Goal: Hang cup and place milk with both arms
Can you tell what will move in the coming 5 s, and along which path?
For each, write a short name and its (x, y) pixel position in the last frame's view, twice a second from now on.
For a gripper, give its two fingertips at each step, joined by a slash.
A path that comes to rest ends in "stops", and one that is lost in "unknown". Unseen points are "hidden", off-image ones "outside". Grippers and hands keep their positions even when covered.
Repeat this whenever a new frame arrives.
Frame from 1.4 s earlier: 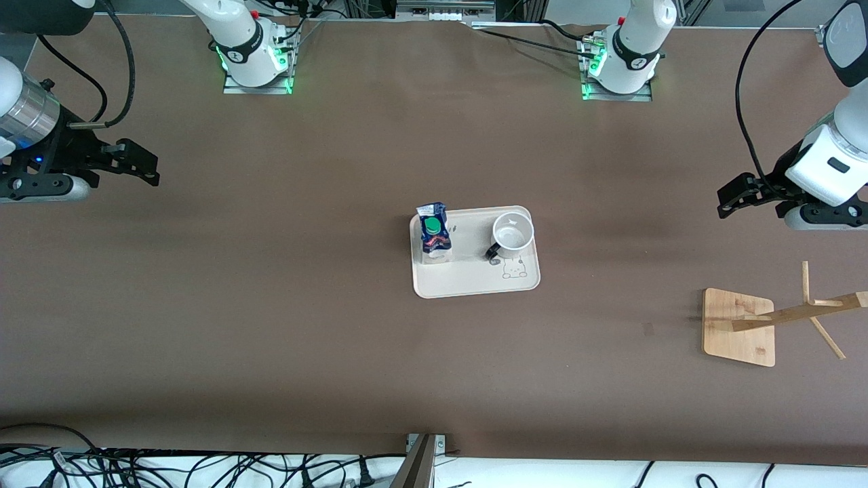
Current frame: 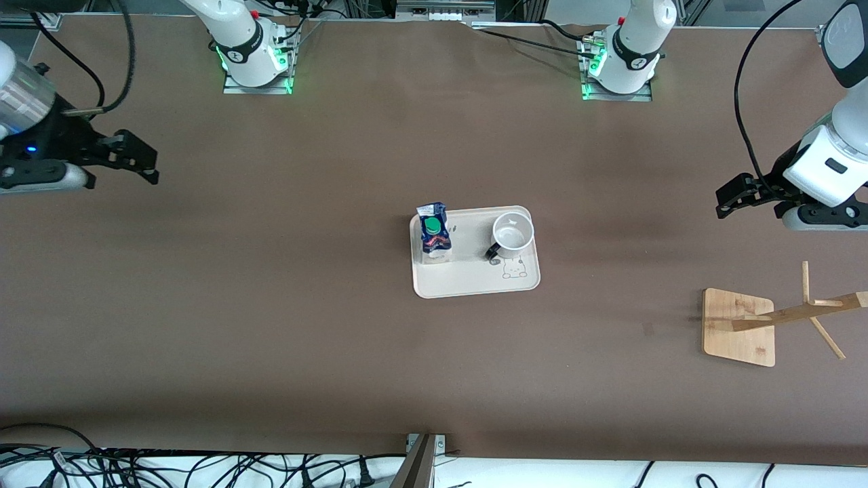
blue and white milk carton: (434, 232) (434, 232) (434, 232) (434, 232) (434, 232) (434, 232) (434, 232) (432, 233) (413, 236) (321, 258) (226, 269)
robot's left gripper: (720, 214)/(774, 214) (720, 214)/(773, 214) (719, 214)/(772, 215) (717, 216)/(770, 216) (716, 216)/(769, 217) (714, 218)/(766, 218) (705, 221)/(757, 221) (684, 225)/(732, 223) (621, 214)/(666, 219) (596, 215)/(637, 229) (552, 213)/(588, 230)
robot's right gripper: (95, 184)/(153, 181) (185, 197)/(236, 187) (331, 217)/(376, 213) (397, 217)/(439, 214) (401, 221)/(442, 217) (406, 223)/(448, 220) (413, 226)/(453, 222) (425, 229)/(440, 228) (413, 224)/(427, 224) (308, 254)/(323, 251) (202, 267)/(216, 263)

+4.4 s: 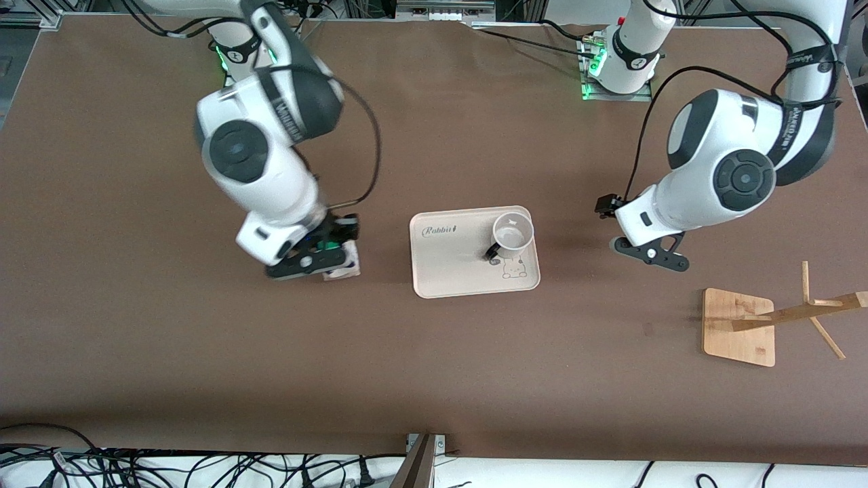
blue and white milk carton: (335, 256) (235, 269) (204, 260) (206, 254) (208, 251) (208, 247) stops
white smiley cup with black handle: (511, 235) (511, 235) (511, 235) (512, 235) (530, 239) (603, 248) (685, 260) (754, 272) (807, 285) (803, 298) (799, 312)
robot's left gripper: (603, 214)/(645, 228) (557, 214)/(594, 231) (510, 203)/(542, 225) (501, 217)/(518, 231) (504, 224)/(506, 226) (566, 232)/(569, 232) (719, 252)/(722, 252) (763, 265)/(767, 265) (798, 268)/(801, 268) (789, 265)/(815, 268) (720, 232)/(775, 240)
robot's right gripper: (324, 248)/(339, 245) (212, 269)/(226, 264) (177, 259)/(191, 256) (185, 252)/(199, 250) (185, 251)/(201, 249) (169, 252)/(206, 248) (138, 246)/(181, 242) (87, 204)/(140, 200) (71, 196)/(127, 192) stops

